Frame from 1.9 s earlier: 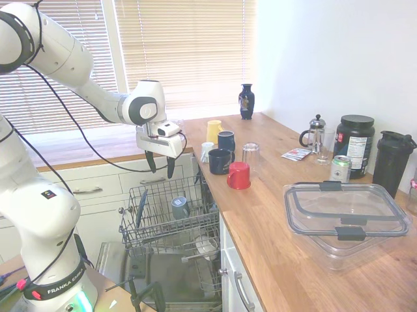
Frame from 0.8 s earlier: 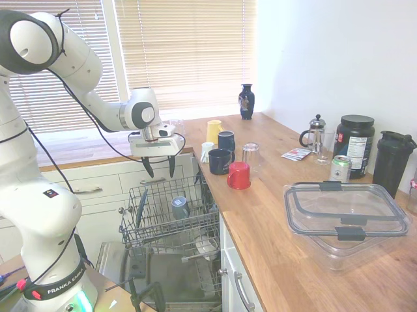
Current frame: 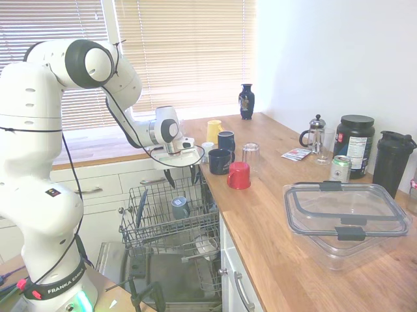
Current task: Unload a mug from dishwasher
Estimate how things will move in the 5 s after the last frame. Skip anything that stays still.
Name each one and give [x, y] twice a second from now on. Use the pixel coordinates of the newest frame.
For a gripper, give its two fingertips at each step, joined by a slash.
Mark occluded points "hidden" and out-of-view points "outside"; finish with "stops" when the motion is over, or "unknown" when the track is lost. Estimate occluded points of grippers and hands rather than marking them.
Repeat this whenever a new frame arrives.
gripper: [193, 183]/[175, 186] [195, 199]/[178, 204] [188, 206]/[171, 213] [188, 204]/[172, 210] [186, 208]/[170, 214] [188, 211]/[172, 216] [189, 213]/[173, 218] [187, 214]/[172, 219] [187, 215]/[173, 219] [182, 216]/[174, 218] [180, 216]/[178, 217]

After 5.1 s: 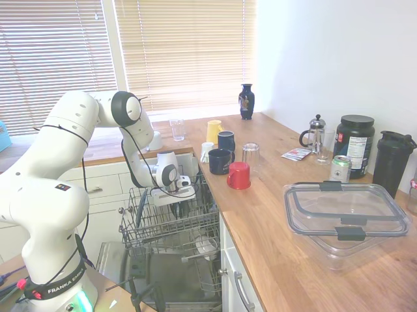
blue-gray mug: [180, 208] [182, 206] [183, 201] [185, 191] [187, 178] [184, 166] [180, 155] [182, 145] [184, 135] [187, 127] [191, 129]
gripper: [180, 216]/[178, 217] [182, 214]/[180, 215] [187, 206]/[185, 207] [188, 197]/[186, 198] [186, 186]/[184, 186] [185, 175]/[183, 175] [180, 162]/[178, 163] [179, 150]/[177, 150] [180, 137]/[178, 137] [186, 134]/[184, 134] [189, 135]/[187, 136]

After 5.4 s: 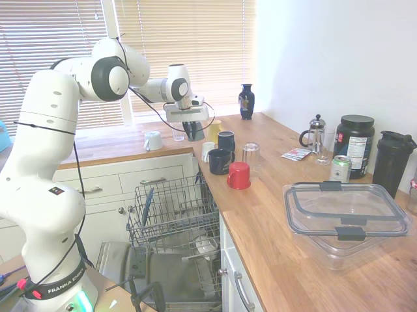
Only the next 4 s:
blue-gray mug: [194, 131] [196, 134] [199, 139] [200, 142] [202, 143] stops
gripper: [194, 138]/[192, 138] [196, 142]/[194, 142] [200, 146]/[198, 146] [200, 148]/[198, 148] [201, 150]/[199, 150] [203, 148]/[201, 148] [206, 144]/[198, 144] [205, 129]/[190, 129] [197, 127]/[180, 127]

